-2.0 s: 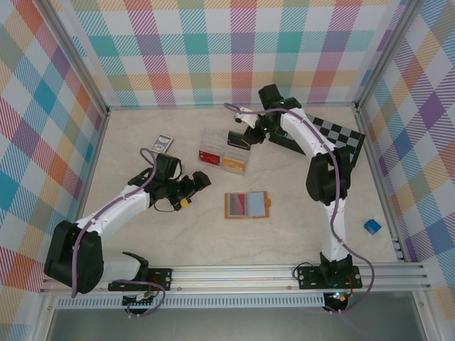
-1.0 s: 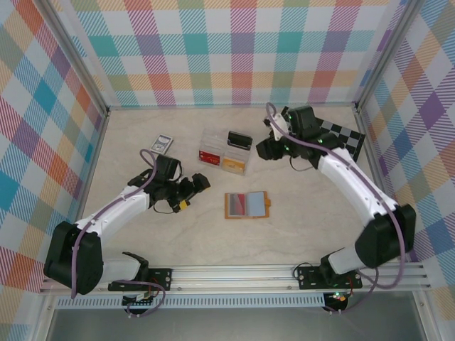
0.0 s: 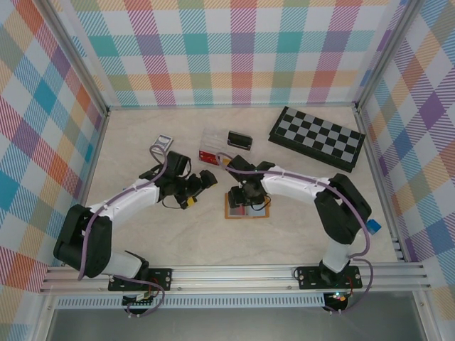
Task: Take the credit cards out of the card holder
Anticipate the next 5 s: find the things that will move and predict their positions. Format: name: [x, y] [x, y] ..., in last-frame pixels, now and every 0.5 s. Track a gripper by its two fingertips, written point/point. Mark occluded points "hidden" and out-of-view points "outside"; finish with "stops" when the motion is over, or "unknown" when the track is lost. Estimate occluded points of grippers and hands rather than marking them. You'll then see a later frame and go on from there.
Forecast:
robot's left gripper: [196, 196]/[215, 184] [198, 195]/[215, 184] [212, 199]/[220, 195] [228, 198]/[232, 196] [230, 199]/[234, 197] [231, 200]/[235, 198] [233, 200]/[237, 198] [237, 200]/[240, 198] [238, 198]/[239, 198] [231, 202]/[236, 201] [237, 207]/[247, 204]
robot's right gripper: [237, 201]/[251, 199] [242, 206]/[253, 203] [244, 205]/[253, 204] [244, 205]/[253, 204] [244, 205]/[253, 204] [244, 206]/[252, 205] [245, 206]/[251, 205] [245, 206]/[251, 206] [248, 199]/[258, 199] [260, 188]/[275, 189] [262, 189]/[280, 191]

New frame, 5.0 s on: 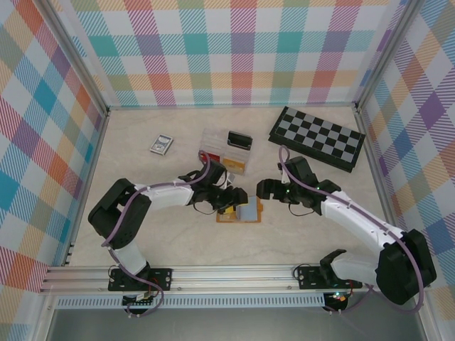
red credit card: [237, 208] [244, 209] [245, 209] [245, 209] [244, 209] [243, 209] [243, 209] [242, 208] [235, 206] [219, 188] [215, 174]
robot's left gripper: [238, 207]/[249, 204] [241, 202]/[256, 198] [228, 201]/[242, 196] [230, 202]/[238, 198] [236, 203]/[241, 200] [235, 206]/[240, 203] [236, 208]/[240, 207] [239, 207]/[240, 207] [233, 204]/[233, 204] [213, 188]/[213, 188] [210, 168]/[210, 168]
robot's right gripper: [262, 189]/[282, 191] [266, 187]/[289, 190] [259, 195]/[276, 197] [250, 203]/[258, 204] [249, 205]/[256, 206] [248, 204]/[255, 205] [248, 204]/[255, 205] [249, 204]/[255, 205] [249, 203]/[256, 204] [235, 184]/[247, 186] [219, 172]/[228, 179]

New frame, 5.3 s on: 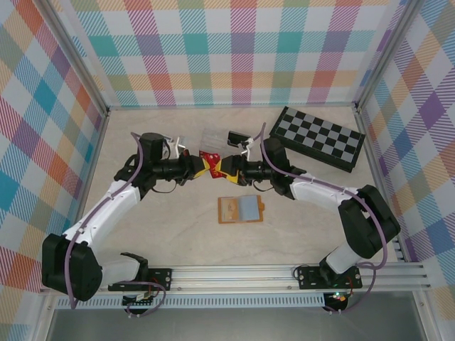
red credit card: [215, 166] [215, 167] [213, 166] [213, 149] [207, 154] [207, 153] [208, 156] stops
robot's left gripper: [208, 165]/[208, 165] [207, 168]/[207, 168] [206, 168]/[206, 168] [168, 179]/[183, 170] [150, 181]/[173, 171] [150, 182]/[173, 172] [154, 181]/[176, 171] [156, 182]/[177, 172] [160, 183]/[181, 173] [171, 185]/[190, 175] [198, 194]/[213, 188]
robot's right gripper: [217, 166]/[223, 172] [221, 168]/[223, 170] [220, 170]/[220, 170] [220, 154]/[221, 154] [215, 153]/[215, 153] [214, 151]/[214, 151] [216, 153]/[216, 153] [215, 152]/[217, 149] [216, 154]/[221, 148] [235, 187]/[246, 185] [236, 199]/[242, 202]

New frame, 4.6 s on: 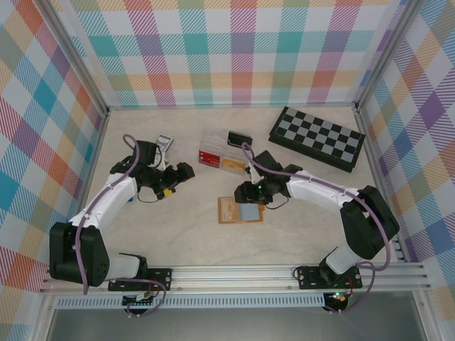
robot's left gripper: [175, 186]/[194, 178] [206, 197]/[217, 193] [221, 207]/[223, 207] stops
robot's right gripper: [238, 198]/[249, 198] [236, 200]/[242, 202] [238, 204]/[242, 205] [238, 206]/[241, 207] [237, 207]/[240, 208] [236, 207]/[238, 208] [238, 207]/[239, 207] stops

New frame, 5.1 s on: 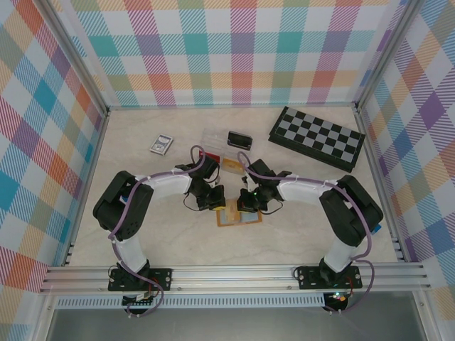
gold credit card: [232, 211] [236, 210] [232, 214] [232, 214] [232, 214] [232, 214] [232, 214] [233, 213] [235, 212] [241, 210] [245, 204]
robot's left gripper: [224, 206]/[224, 206] [223, 207]/[223, 207] [227, 204]/[227, 204] [224, 206]/[224, 206] [224, 207]/[224, 207] [224, 206]/[224, 206] [224, 206]/[224, 206] [224, 206]/[224, 206] [223, 206]/[223, 206] [223, 206]/[223, 206] [220, 200]/[229, 198]
robot's right gripper: [241, 208]/[241, 208] [243, 207]/[244, 207] [240, 211]/[240, 211] [240, 210]/[240, 210] [240, 211]/[242, 211] [239, 211]/[242, 211] [239, 211]/[243, 211] [240, 212]/[240, 212] [243, 209]/[243, 209] [246, 208]/[246, 208] [255, 203]/[255, 203]

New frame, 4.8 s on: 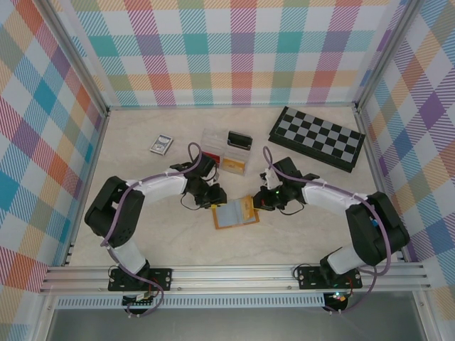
gold credit card: [247, 207] [242, 198] [237, 189] [236, 179] [236, 172] [238, 162] [236, 158] [233, 161] stops
robot's left gripper: [220, 203]/[225, 203] [225, 197]/[236, 191] [232, 183]/[237, 179] [235, 174]/[235, 174] [233, 165]/[233, 165] [213, 174]/[223, 167] [168, 189]/[191, 181] [167, 190]/[190, 183] [169, 192]/[193, 185] [170, 193]/[194, 186] [176, 196]/[198, 189]
robot's right gripper: [254, 205]/[254, 205] [249, 197]/[249, 197] [246, 187]/[246, 187] [242, 177]/[245, 179] [237, 172]/[240, 176] [244, 165]/[244, 165] [244, 159]/[244, 159] [240, 159]/[240, 159] [240, 161]/[241, 161] [241, 162]/[242, 159] [241, 165]/[250, 157]

